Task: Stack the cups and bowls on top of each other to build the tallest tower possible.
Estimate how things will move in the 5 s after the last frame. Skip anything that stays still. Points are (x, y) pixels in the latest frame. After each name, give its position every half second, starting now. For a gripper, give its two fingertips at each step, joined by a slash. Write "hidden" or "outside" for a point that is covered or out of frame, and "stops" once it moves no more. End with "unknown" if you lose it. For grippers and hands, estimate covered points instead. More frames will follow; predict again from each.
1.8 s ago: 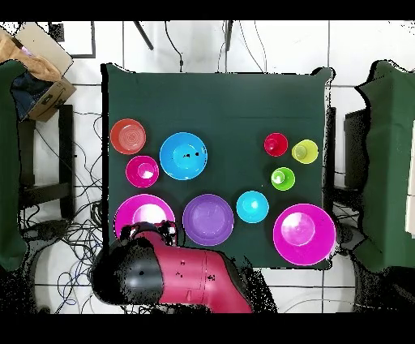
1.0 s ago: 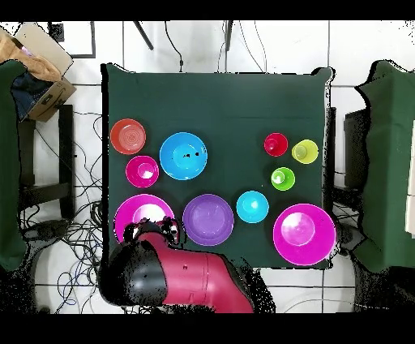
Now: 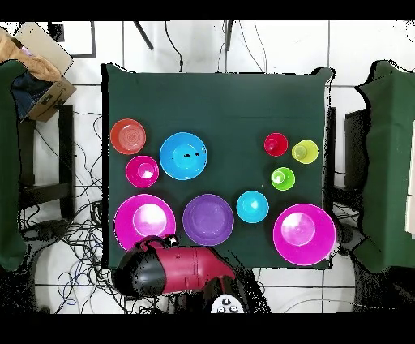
gripper: (155, 239)/(168, 235) (159, 241)/(171, 237) (161, 243)/(173, 240) (164, 247)/(177, 243) (165, 247)/(177, 243) (166, 247)/(178, 243) (166, 247)/(178, 243) (167, 248)/(179, 244) (169, 246)/(181, 242) (169, 238)/(180, 233) (169, 236)/(180, 231)

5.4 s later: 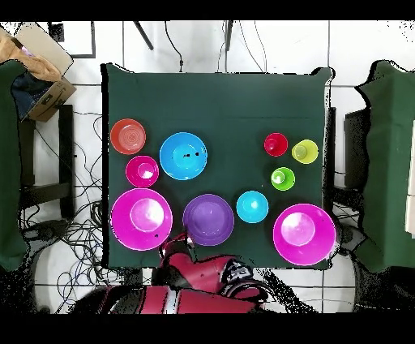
gripper: (171, 232)/(181, 227) (178, 230)/(189, 225) (173, 230)/(184, 224) (170, 229)/(181, 223) (178, 230)/(189, 224) (181, 228)/(191, 222) (178, 230)/(187, 223) (184, 232)/(193, 225) (191, 232)/(201, 225) (188, 240)/(196, 232) (189, 239)/(198, 231)

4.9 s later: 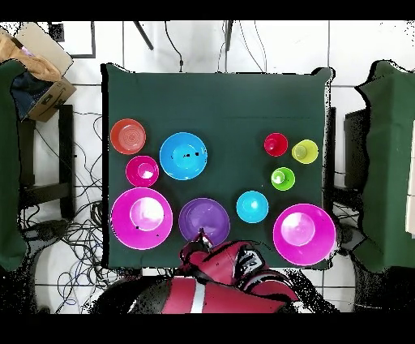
purple bowl: (204, 223) (206, 219) (207, 219) (207, 219) (207, 219) (207, 219) (207, 219) (208, 219) (208, 219) (209, 218) (214, 215)
gripper: (189, 239)/(198, 231) (191, 236)/(200, 229) (192, 228)/(202, 221) (188, 224)/(198, 217) (182, 227)/(192, 220) (179, 234)/(189, 227) (181, 237)/(191, 230) (187, 238)/(196, 232) (191, 233)/(194, 232) (192, 234)/(194, 232) (196, 227)/(196, 227)

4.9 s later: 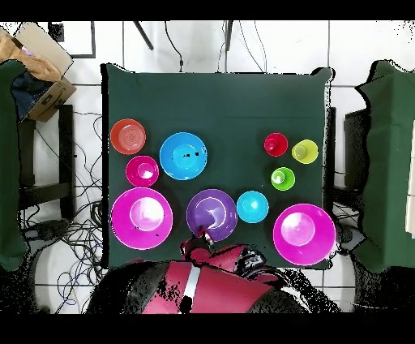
purple bowl: (212, 215) (223, 218) (221, 214) (217, 204) (213, 200) (199, 205) (189, 208) (196, 198) (198, 186) (195, 182) (194, 180)
light blue cup: (252, 206) (260, 210) (257, 212) stops
gripper: (194, 229)/(195, 228) (200, 226)/(200, 226) (195, 221)/(195, 221) (192, 212)/(192, 212) (189, 211)/(189, 211) (173, 217)/(173, 217) (165, 220)/(165, 220) (172, 208)/(172, 208) (174, 196)/(174, 196) (172, 191)/(172, 191) (174, 190)/(174, 190)

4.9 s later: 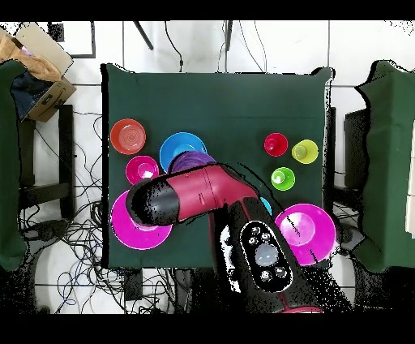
purple bowl: (193, 180) (197, 180) (200, 171) (180, 162) (165, 150) (172, 145) (189, 140) (187, 136) (181, 135) (184, 137) (184, 140)
gripper: (173, 190)/(173, 190) (176, 189)/(176, 189) (177, 182)/(177, 182) (160, 172)/(160, 172) (143, 157)/(143, 157) (147, 152)/(147, 152) (170, 143)/(170, 143) (166, 141)/(166, 141) (158, 142)/(158, 142) (163, 145)/(163, 145) (162, 147)/(162, 147)

